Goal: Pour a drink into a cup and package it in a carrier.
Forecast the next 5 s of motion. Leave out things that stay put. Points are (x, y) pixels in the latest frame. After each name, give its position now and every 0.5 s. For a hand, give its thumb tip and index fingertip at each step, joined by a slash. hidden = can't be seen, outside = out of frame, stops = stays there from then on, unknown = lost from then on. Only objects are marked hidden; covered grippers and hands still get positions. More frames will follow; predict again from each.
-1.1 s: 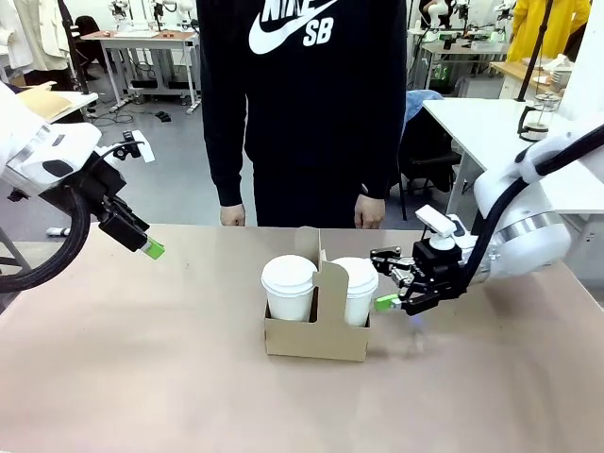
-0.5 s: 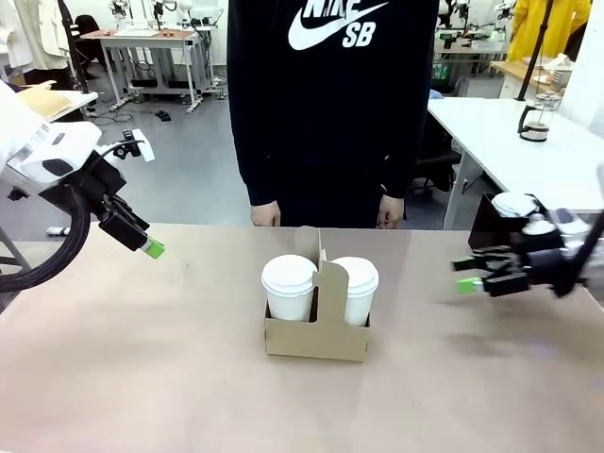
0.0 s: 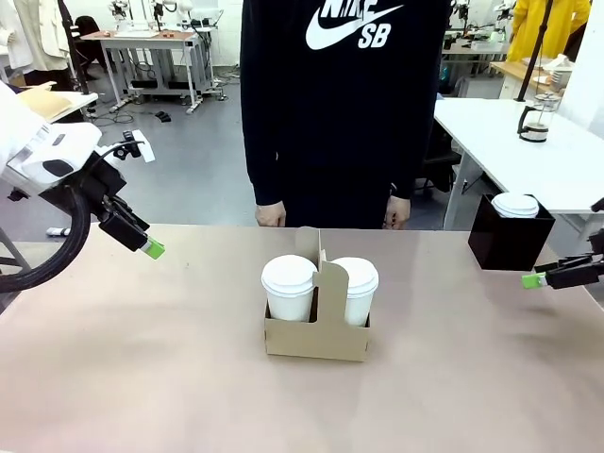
brown cardboard cup carrier: (316, 308) (316, 308) (316, 308) (316, 308) (328, 252) (362, 192) (429, 152) (512, 124) (553, 126) stops
white lidded paper cup: (290, 295) (290, 295) (290, 295) (290, 295) (301, 240) (344, 184) (427, 146) (497, 116) (541, 120) (544, 122) (546, 123)
white lidded paper cup: (352, 297) (352, 297) (352, 297) (352, 297) (358, 237) (385, 179) (438, 138) (537, 117) hidden hidden hidden
hand on the left: (282, 227)/(276, 234) (293, 226)/(287, 232) (324, 243)/(302, 251) (327, 259)/(312, 267) (334, 194)/(324, 203) (371, 141)/(364, 149) (446, 110)/(438, 117) (542, 85)/(533, 92) (585, 90)/(576, 95) (583, 91)/(575, 99) (582, 93)/(574, 102)
hand on the right: (387, 225)/(394, 231) (393, 225)/(397, 230) (393, 220)/(396, 227) (389, 210)/(385, 215) (378, 192)/(378, 200) outside outside outside outside outside outside

